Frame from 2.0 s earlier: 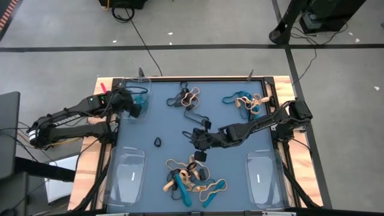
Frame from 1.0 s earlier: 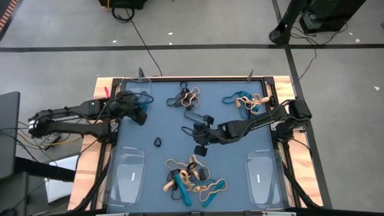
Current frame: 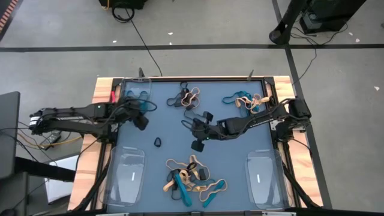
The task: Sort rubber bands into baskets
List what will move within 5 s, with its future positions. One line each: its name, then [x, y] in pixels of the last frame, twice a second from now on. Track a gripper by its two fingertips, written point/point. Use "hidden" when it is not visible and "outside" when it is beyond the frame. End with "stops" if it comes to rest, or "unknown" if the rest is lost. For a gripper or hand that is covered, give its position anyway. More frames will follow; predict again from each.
teal rubber band: [200, 182] [200, 182] hidden hidden hidden hidden hidden [187, 158] [185, 153] stops
robot's left gripper: [142, 109]/[146, 113] [160, 122]/[162, 126] [171, 146]/[171, 150] [178, 165]/[177, 169] [178, 166]/[178, 171] [178, 167]/[178, 171] [179, 166]/[178, 171] [182, 156]/[183, 161] [184, 154]/[185, 163] [184, 144]/[186, 153] [185, 146]/[185, 146]
robot's right gripper: [191, 131]/[191, 130] [184, 159]/[184, 157] [193, 182]/[192, 180] [193, 186]/[192, 181] [194, 184]/[193, 180] [194, 184]/[193, 183] [188, 167]/[188, 167] [189, 151]/[189, 151] [189, 144]/[189, 144] stops

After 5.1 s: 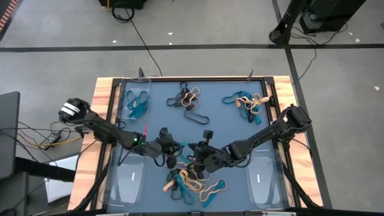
teal rubber band: [184, 152] [166, 123] [151, 110] [139, 104] [137, 107] stops
robot's left gripper: [184, 145]/[184, 146] [166, 120]/[166, 120] [140, 99]/[140, 99] [129, 102]/[129, 102] [127, 100]/[130, 101] [138, 97]/[142, 99] [155, 108]/[157, 112] [162, 135]/[162, 140] stops
robot's right gripper: [189, 145]/[189, 144] [188, 151]/[189, 146] [187, 150]/[188, 145] [187, 151]/[188, 146] [187, 156]/[188, 151] [183, 176]/[183, 171] [186, 187]/[185, 182] [186, 190]/[186, 185] [185, 189]/[186, 183] [185, 189]/[186, 182] [185, 192]/[186, 185]

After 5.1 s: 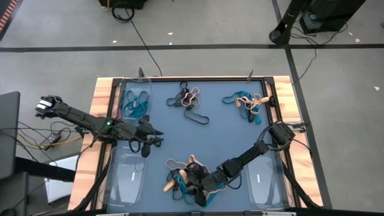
robot's left gripper: [164, 135]/[164, 140] [164, 134]/[164, 139] [164, 134]/[164, 139] [164, 134]/[164, 140] [164, 134]/[164, 140] [163, 135]/[164, 140] [164, 135]/[164, 140] [164, 135]/[164, 140] [163, 134]/[164, 139] [157, 128]/[158, 133] [157, 126]/[157, 131]
robot's right gripper: [185, 193]/[186, 186] [185, 189]/[186, 181] [184, 188]/[185, 183] [182, 184]/[182, 178] [181, 182]/[181, 182] [180, 183]/[181, 175] [182, 178]/[182, 176] [182, 177]/[182, 177] [184, 170]/[184, 170] [200, 152]/[200, 152] [209, 147]/[209, 147]

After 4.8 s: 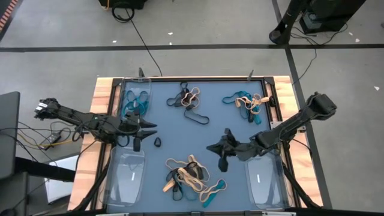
robot's left gripper: [157, 126]/[157, 132] [157, 126]/[157, 131] [157, 126]/[157, 131] [158, 127]/[159, 132] [168, 138]/[168, 143] [171, 147]/[171, 152] [172, 153]/[172, 158] [180, 165]/[178, 171] [181, 173]/[179, 178] [180, 169]/[180, 173] [179, 172]/[179, 172]
robot's right gripper: [207, 148]/[208, 148] [209, 148]/[209, 148] [217, 181]/[217, 181] [211, 152]/[211, 152] [211, 154]/[211, 153] [205, 160]/[205, 160] [204, 160]/[204, 160] [204, 159]/[204, 159] stops

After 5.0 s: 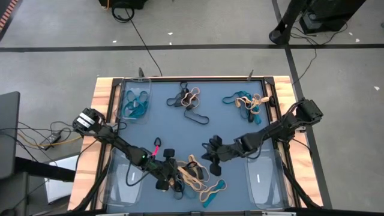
teal rubber band: [188, 190] [182, 181] [162, 136] [149, 116] [140, 109] [137, 109] stops
teal rubber band: [214, 193] [214, 193] [214, 193] [214, 193] [214, 193] [214, 193] [214, 193] [214, 193] [214, 193] [214, 193] [211, 183]
robot's left gripper: [179, 172]/[179, 172] [176, 168]/[175, 169] [163, 126]/[164, 127] [147, 102]/[147, 103] [130, 93]/[131, 93] [122, 97]/[123, 97] [118, 89]/[126, 93] [144, 92]/[149, 97] [166, 110]/[169, 117] [172, 125]/[174, 133] [176, 135]/[178, 142]
robot's right gripper: [202, 158]/[202, 158] [204, 161]/[204, 160] [204, 161]/[204, 160] [205, 164]/[206, 164] [208, 170]/[208, 168] [210, 175]/[210, 169] [217, 182]/[216, 175] [223, 184]/[222, 178] [224, 186]/[222, 178] [222, 191]/[220, 185] [214, 182]/[213, 181]

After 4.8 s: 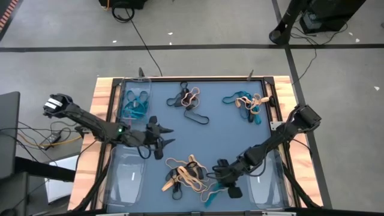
teal rubber band: [214, 193] [206, 169] [198, 157] [192, 149] [187, 144] [173, 130] [158, 116] [151, 112] [144, 108] [137, 104] [137, 106]
thin tan rubber band: [214, 190] [212, 178] [214, 179] stops
robot's left gripper: [174, 131]/[175, 139] [183, 143]/[184, 151] [187, 146]/[188, 154] [187, 139]/[189, 147] [188, 147]/[188, 147] [179, 132]/[179, 132] [160, 105]/[161, 105] [140, 90]/[140, 90] [126, 91]/[128, 92] [134, 93]/[140, 94] [148, 91]/[152, 95]
robot's right gripper: [219, 188]/[219, 186] [201, 163]/[201, 162] [191, 146]/[191, 146] [187, 143]/[188, 143] [188, 148]/[188, 146] [198, 154]/[200, 148] [199, 155]/[200, 150] [199, 155]/[200, 150] [198, 155]/[200, 150] [197, 137]/[199, 132] [217, 106]/[220, 103]

